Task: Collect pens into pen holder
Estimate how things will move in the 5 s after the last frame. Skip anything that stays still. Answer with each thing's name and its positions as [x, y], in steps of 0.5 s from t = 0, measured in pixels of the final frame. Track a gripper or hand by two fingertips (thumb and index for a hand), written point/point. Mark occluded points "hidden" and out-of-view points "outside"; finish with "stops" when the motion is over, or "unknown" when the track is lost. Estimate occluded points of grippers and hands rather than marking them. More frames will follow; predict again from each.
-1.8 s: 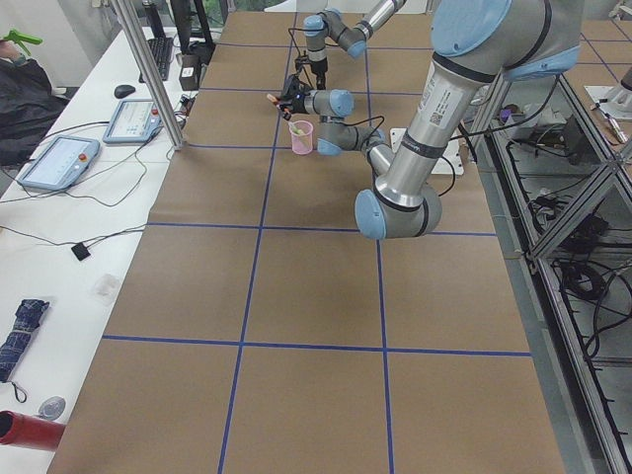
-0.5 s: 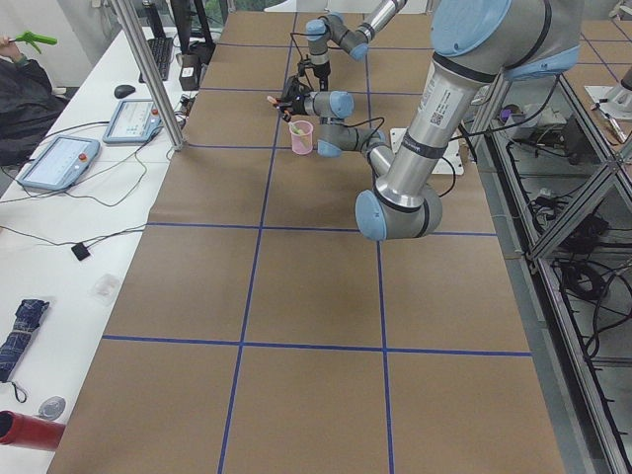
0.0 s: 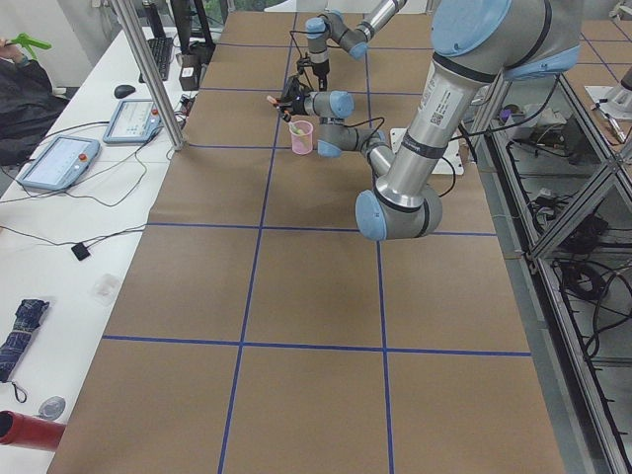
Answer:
orange pen: [278, 106] [278, 108] [281, 113] [287, 119] [292, 126] [296, 131] [299, 136] stops
purple pen: hidden [314, 83] [311, 79] [305, 72] [300, 66] [295, 59] [290, 53] [283, 52] [274, 52] hidden hidden
robot's left gripper: [275, 105]/[276, 102] [275, 107]/[276, 103] [280, 112]/[281, 109] [285, 118]/[286, 114] [288, 122]/[290, 119] [289, 121]/[293, 110] [287, 111]/[296, 89] [272, 113]/[280, 92] [257, 124]/[262, 102] [255, 138]/[260, 115] [255, 144]/[260, 122]
robot's right gripper: [326, 100]/[326, 98] [317, 91]/[317, 89] [305, 78]/[305, 76] [300, 72]/[301, 70] [298, 69]/[298, 67] [293, 62]/[293, 61] [288, 54]/[288, 53] [278, 47]/[278, 46] [271, 52]/[271, 51] [282, 77]/[281, 76] [287, 93]/[286, 92]

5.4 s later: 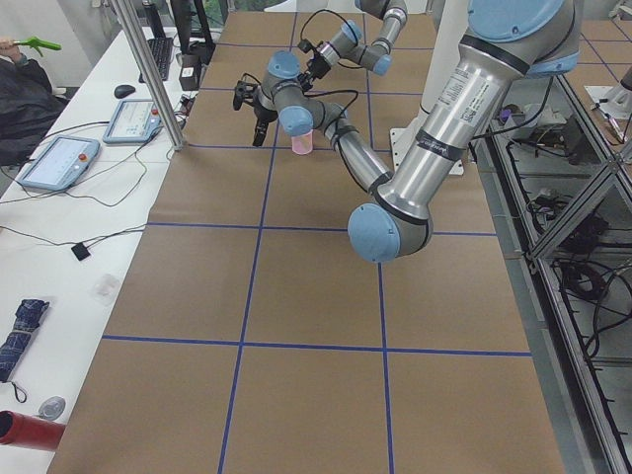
green handheld tool: [38, 44] [40, 46] [42, 47] [43, 48] [41, 50] [40, 53] [40, 57] [40, 56] stops
robot's left gripper: [255, 145]/[259, 124] [255, 146]/[260, 125] [255, 148]/[260, 126] [255, 149]/[260, 127] [252, 147]/[257, 126] [247, 159]/[257, 140] [247, 193]/[258, 174] [247, 237]/[256, 217] [247, 271]/[259, 247] [249, 319]/[263, 289] [255, 339]/[268, 306]
robot's right gripper: [288, 100]/[287, 99] [292, 109]/[292, 108] [295, 114]/[294, 113] [297, 115]/[294, 110] [300, 104]/[295, 98] [292, 73]/[290, 67] [290, 65]/[293, 58] [289, 59]/[293, 49] [287, 36]/[289, 26] [298, 18]/[299, 11] [308, 16]/[311, 9]

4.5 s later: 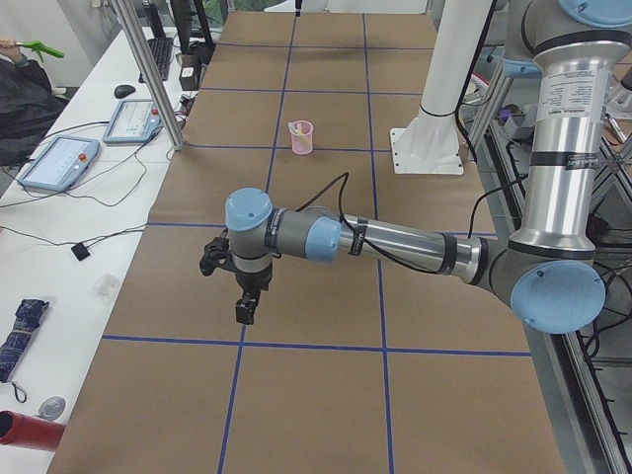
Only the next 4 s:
green handheld tool: [41, 49] [40, 51] [39, 53] [38, 55] [37, 58] [33, 57] [26, 49] [18, 40] [14, 36]
human hand: [16, 41]/[20, 49] [15, 43]/[20, 51] [15, 44]/[20, 53] [14, 46]/[19, 55] [13, 50]/[18, 58] [12, 50]/[17, 58] [9, 43]/[17, 52] [6, 37]/[16, 47] [5, 34]/[16, 43]
robot's left gripper: [249, 315]/[262, 285] [255, 339]/[268, 306] [258, 339]/[270, 306] [271, 352]/[281, 317] [272, 353]/[281, 318] [273, 353]/[282, 319] [275, 354]/[283, 319] [278, 344]/[285, 309] [275, 342]/[283, 307]
robot's right gripper: [297, 19]/[298, 12] [307, 16]/[310, 9] [312, 12]/[316, 5] [315, 12]/[319, 6] [319, 12]/[321, 6] stops

